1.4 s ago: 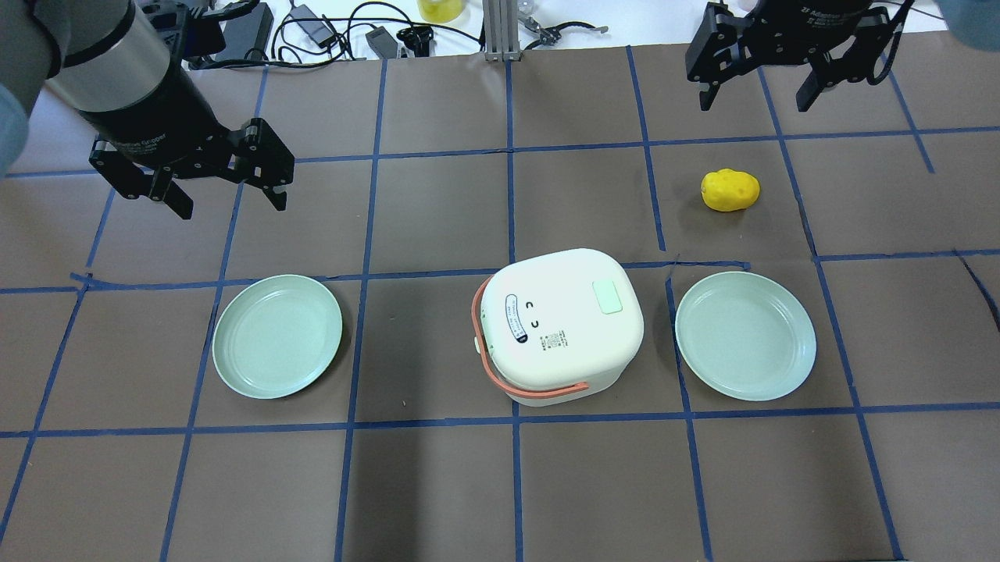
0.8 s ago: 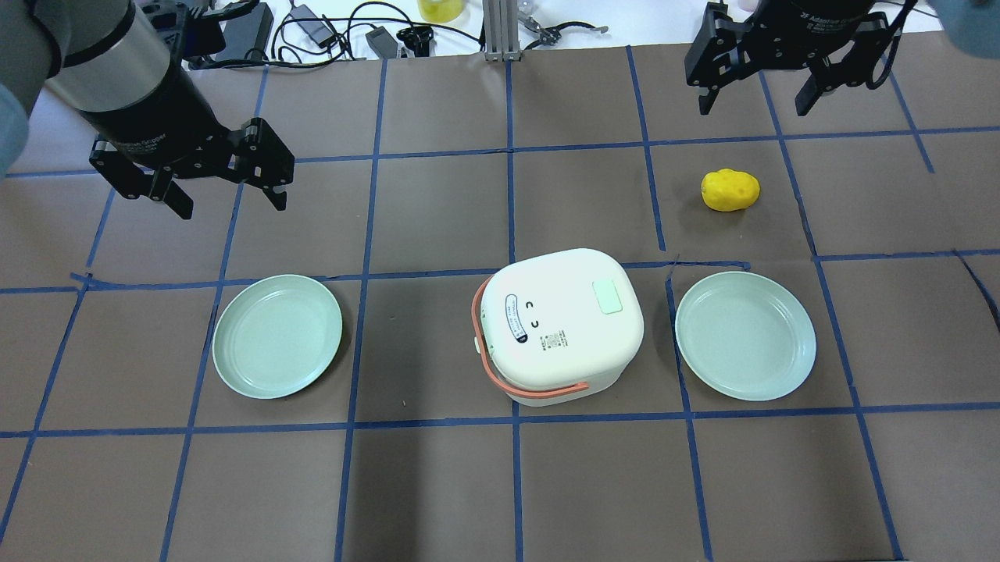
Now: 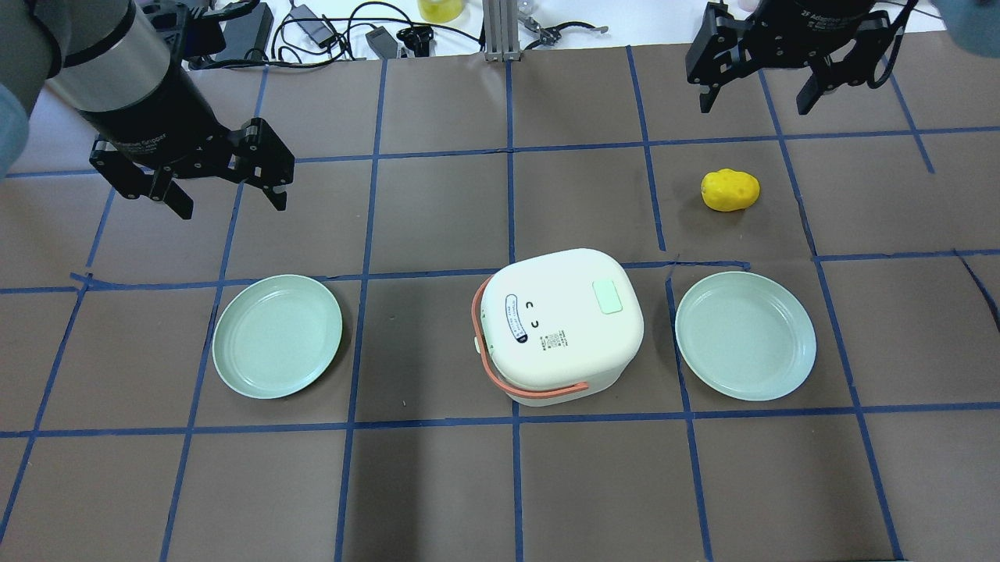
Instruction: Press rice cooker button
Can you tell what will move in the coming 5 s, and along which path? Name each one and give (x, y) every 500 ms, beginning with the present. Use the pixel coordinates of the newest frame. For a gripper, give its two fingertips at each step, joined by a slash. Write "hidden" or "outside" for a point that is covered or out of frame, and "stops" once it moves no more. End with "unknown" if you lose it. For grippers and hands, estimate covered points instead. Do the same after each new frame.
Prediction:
robot's right gripper: (708, 104)/(797, 106) (701, 98)/(787, 100) (708, 117)/(760, 118) (685, 201)/(685, 201) (636, 269)/(636, 269) (616, 289)/(616, 289) (611, 295)/(611, 295) (611, 280)/(625, 278) (619, 206)/(691, 201) (681, 131)/(767, 131) (704, 113)/(793, 111)

